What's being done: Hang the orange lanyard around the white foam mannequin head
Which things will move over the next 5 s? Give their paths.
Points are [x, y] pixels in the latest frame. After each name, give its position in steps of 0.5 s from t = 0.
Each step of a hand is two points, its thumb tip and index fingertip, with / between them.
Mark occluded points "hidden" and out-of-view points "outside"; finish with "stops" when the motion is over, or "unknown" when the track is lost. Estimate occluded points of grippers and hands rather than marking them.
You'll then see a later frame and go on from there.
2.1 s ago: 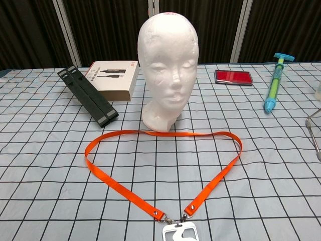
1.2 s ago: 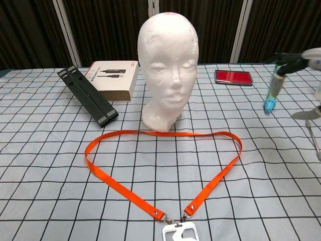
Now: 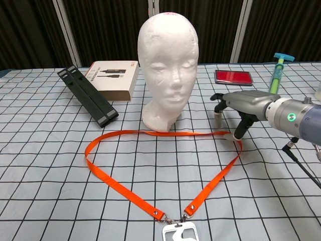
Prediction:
orange lanyard with badge holder: [164, 181] [164, 181] [166, 181] [168, 181] [168, 180] [169, 180] [169, 180] [169, 178] [167, 154] [167, 100] [168, 69]
black folding stand: [88, 96] [88, 96] [88, 96] [88, 96] [88, 96] [88, 96] [86, 97] [81, 104] [79, 108] stops
left robot hand: outside outside outside [15, 94]/[32, 75] [87, 124]/[97, 111] [111, 140]/[119, 130] [114, 142]/[117, 139] [107, 132]/[109, 131] [88, 97]/[89, 95] [75, 48]/[75, 46] [84, 18]/[83, 16]
right robot hand: [223, 136]/[218, 128] [225, 136]/[224, 133] [229, 134]/[229, 132] [234, 131]/[233, 128] [234, 128]/[234, 126] [235, 128]/[235, 126] [237, 128]/[236, 126] [236, 122]/[236, 120] [240, 89]/[239, 86] [245, 35]/[244, 32] [241, 7]/[240, 5]

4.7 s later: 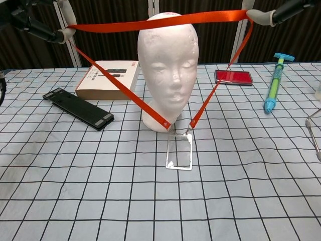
orange lanyard with badge holder: [168, 74] [168, 66] [168, 62] [171, 102] [172, 112] [172, 112] [172, 112] [172, 112] [172, 112] [172, 113] [172, 123]
left robot hand: [74, 29]/[73, 27] [90, 11]/[89, 8] [103, 6]/[102, 3] [110, 31]/[95, 9] [90, 34]/[75, 0] [5, 63]/[9, 5] outside outside outside outside outside
right robot hand: [247, 13]/[246, 10] [238, 3]/[237, 2] [227, 2]/[227, 0] [227, 30]/[238, 6] [249, 10]/[256, 0] [313, 23]/[271, 25] [271, 97]/[230, 104] [213, 124]/[182, 130] [205, 141]/[177, 147] [209, 149]/[181, 154] [210, 163]/[179, 173]

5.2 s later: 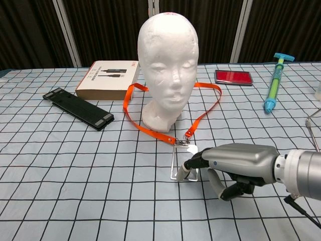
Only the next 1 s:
orange lanyard with badge holder: [172, 127] [173, 139] [173, 139]
right robot hand: [210, 169]/[179, 180] [221, 187]/[181, 201] [280, 116]/[236, 106]

